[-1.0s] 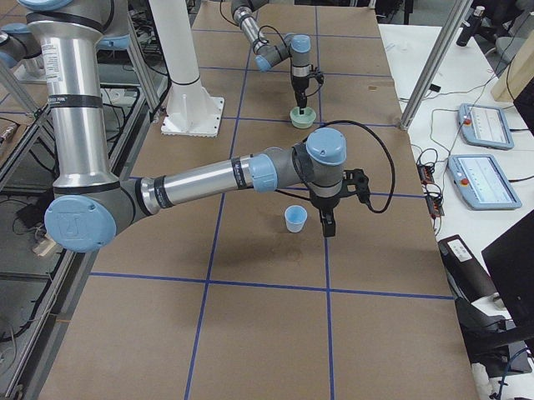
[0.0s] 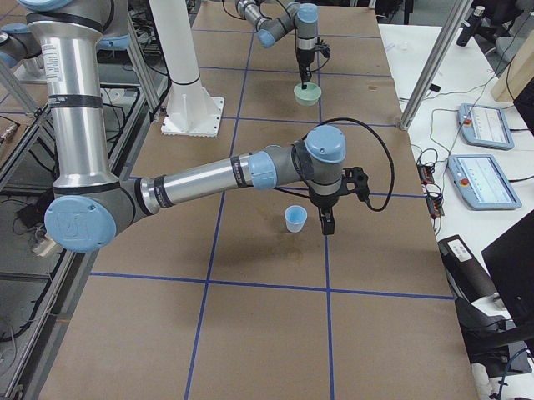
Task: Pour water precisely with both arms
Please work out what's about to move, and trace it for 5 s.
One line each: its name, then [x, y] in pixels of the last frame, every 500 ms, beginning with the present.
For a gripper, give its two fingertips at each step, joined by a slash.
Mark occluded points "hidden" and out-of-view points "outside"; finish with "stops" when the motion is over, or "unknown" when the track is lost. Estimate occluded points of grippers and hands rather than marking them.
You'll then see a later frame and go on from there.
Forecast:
light green bowl: [307, 94] [310, 69] [308, 52] [302, 47] [297, 47] [291, 47] [289, 50] [287, 53] stops
robot's left gripper: [304, 90]/[304, 90] [309, 60]/[309, 60] [307, 45]/[307, 45] [298, 43]/[298, 43] [293, 43]/[293, 43] [291, 44]/[291, 44] [288, 48]/[288, 48] [286, 50]/[286, 50] [285, 50]/[285, 50] [286, 48]/[286, 51] [287, 40]/[288, 47]

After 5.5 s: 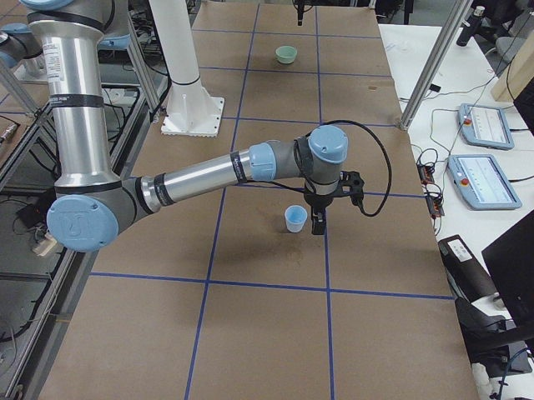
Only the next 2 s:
robot's left gripper: [300, 19]/[299, 27] outside/[309, 3] outside stops
robot's right gripper: [313, 205]/[316, 232] [304, 216]/[306, 244] [292, 229]/[292, 258] [288, 240]/[287, 269] [288, 242]/[286, 272]

